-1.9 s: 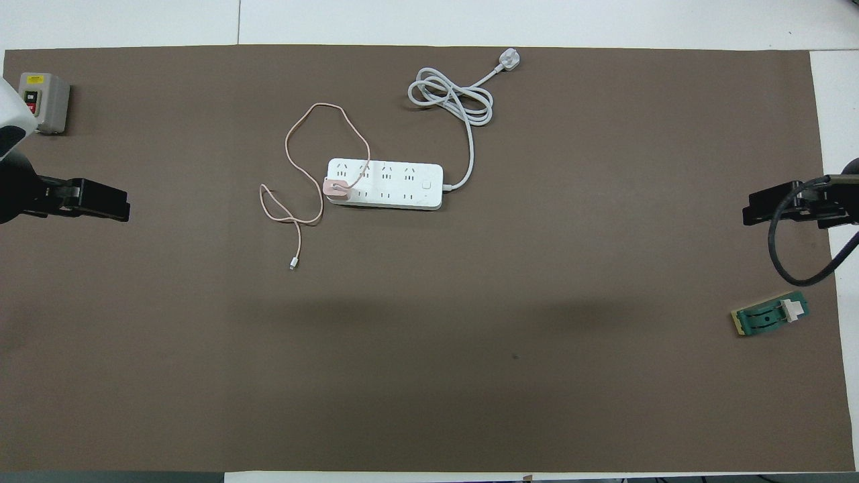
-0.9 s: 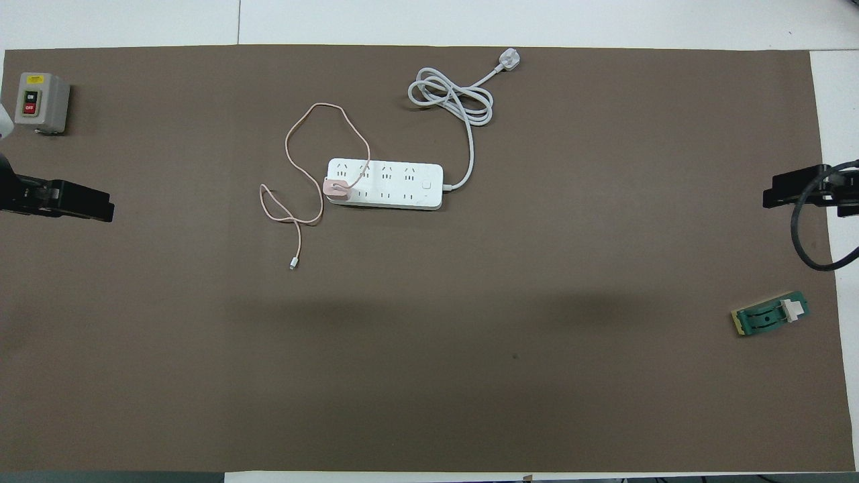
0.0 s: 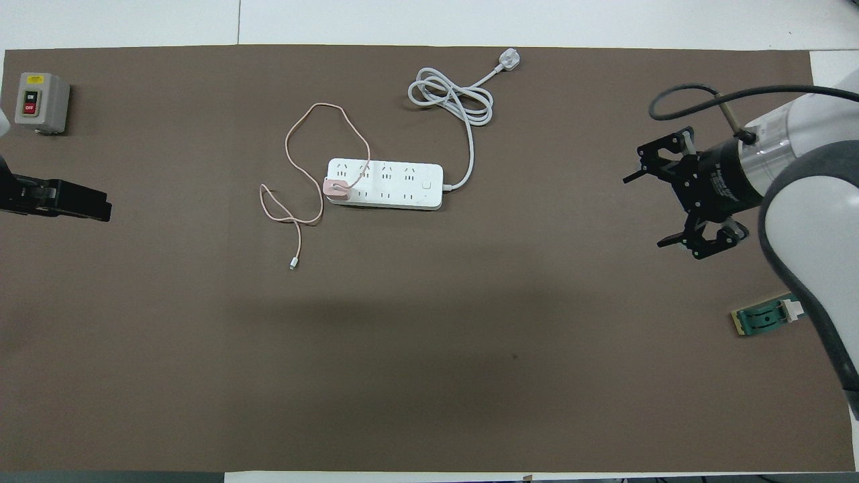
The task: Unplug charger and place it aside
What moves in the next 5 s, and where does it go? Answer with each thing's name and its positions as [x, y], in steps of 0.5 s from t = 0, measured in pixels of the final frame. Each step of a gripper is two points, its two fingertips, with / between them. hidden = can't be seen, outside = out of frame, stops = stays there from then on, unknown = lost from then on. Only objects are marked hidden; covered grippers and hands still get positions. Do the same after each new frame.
robot's left gripper: [101, 211]/[24, 206] [101, 207]/[24, 202] [105, 204]/[29, 199] [108, 203]/[33, 199] [120, 203]/[47, 199] [123, 202]/[51, 198] [120, 202]/[48, 199] [121, 202]/[50, 199] [123, 202]/[52, 198] [128, 202]/[58, 198] [140, 192]/[71, 199]
robot's right gripper: [658, 239]/[627, 181] [566, 222]/[560, 164] [502, 222]/[497, 168] [476, 212]/[474, 162] [448, 203]/[448, 155] [430, 202]/[430, 155] [416, 210]/[414, 164] [422, 210]/[417, 165] [428, 208]/[421, 162] stops

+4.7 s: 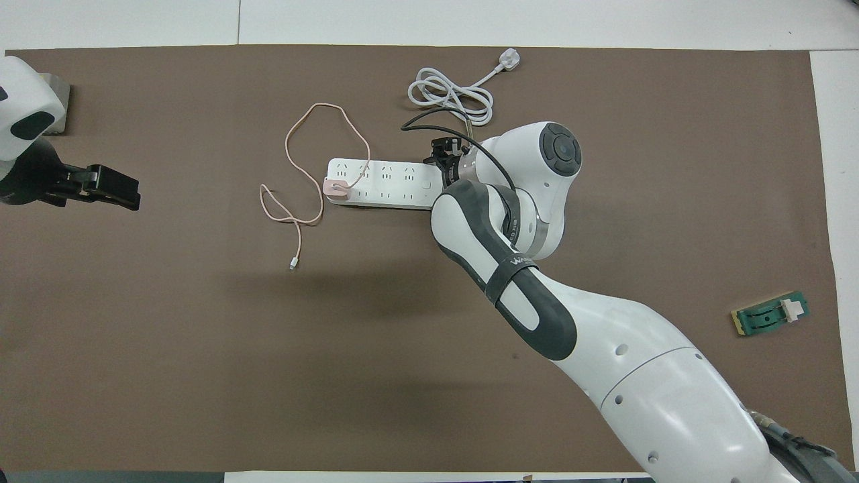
robot's left gripper: [131, 201]/[62, 199] [160, 180]/[93, 200] [217, 146]/[177, 193] [231, 141]/[221, 197] [268, 152]/[265, 206] [314, 157]/[315, 208] [331, 155]/[333, 204] [329, 154]/[329, 202] [337, 170]/[336, 216] [335, 172]/[334, 211] [336, 181]/[336, 197]

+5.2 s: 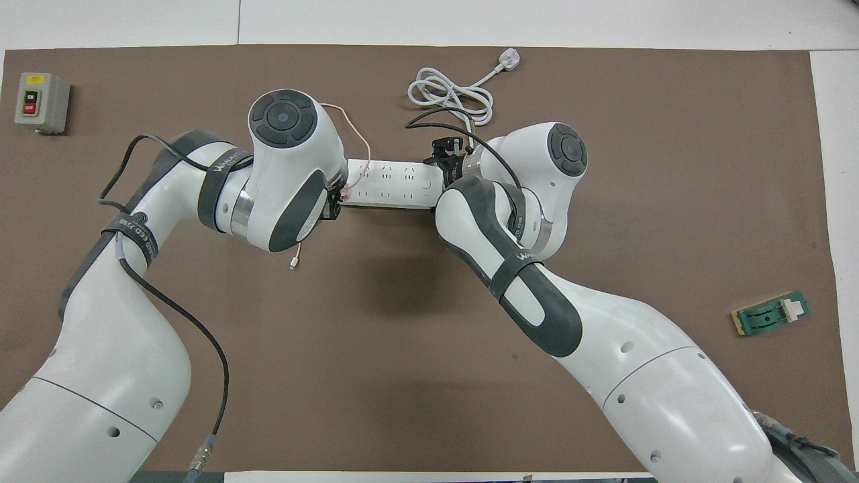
pink charger with cable: [337, 188] [333, 187] [317, 186] [285, 186] [231, 197] [170, 216] [123, 246] [160, 257] [183, 272] [185, 278] [177, 279]
robot's left gripper: [336, 181]/[336, 197] [332, 178]/[331, 194] [309, 174]/[306, 192] [295, 185]/[286, 200] [244, 181]/[227, 191] [175, 211]/[158, 217] [124, 244]/[109, 248] [162, 254]/[152, 258] [185, 269]/[177, 271] [187, 276]/[171, 277] [155, 280]/[127, 279]
robot's right gripper: [434, 207]/[428, 164] [434, 207]/[428, 164] [434, 207]/[428, 164] [434, 207]/[428, 164] [434, 207]/[428, 164] [435, 207]/[429, 163] [440, 203]/[429, 158] [468, 182]/[450, 135] [499, 174]/[471, 129] [547, 164]/[509, 125] [567, 162]/[528, 123]

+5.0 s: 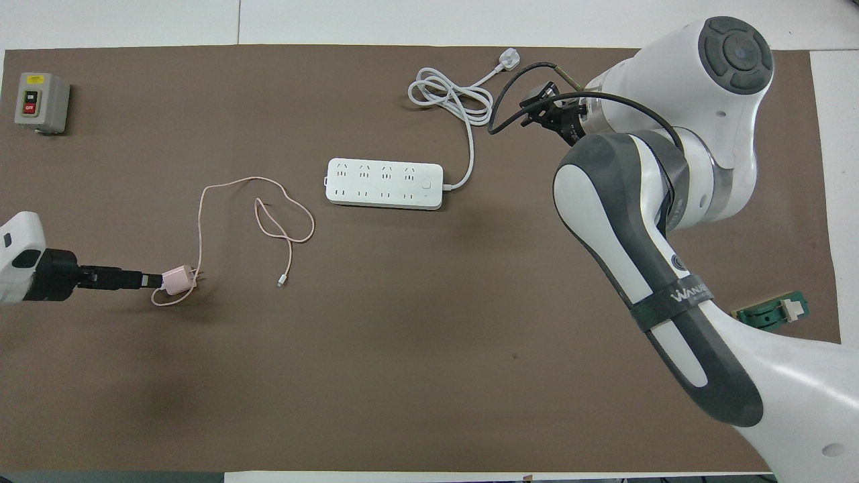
robot's left gripper: [157, 280]/[130, 278] [28, 270]/outside outside outside [7, 215]/outside [52, 231]/outside [65, 232]/outside [102, 209]/[28, 212] [116, 218]/[42, 219] [115, 224]/[42, 224] [107, 224]/[34, 226]
robot's right gripper: [567, 162]/[528, 123] [572, 161]/[533, 122] [579, 162]/[539, 122] [591, 165]/[551, 121] [693, 179]/[632, 158] [741, 210]/[670, 203] [767, 216]/[693, 224] [770, 212]/[697, 225] [769, 214]/[696, 227] [772, 213]/[699, 227] [779, 213]/[706, 226]

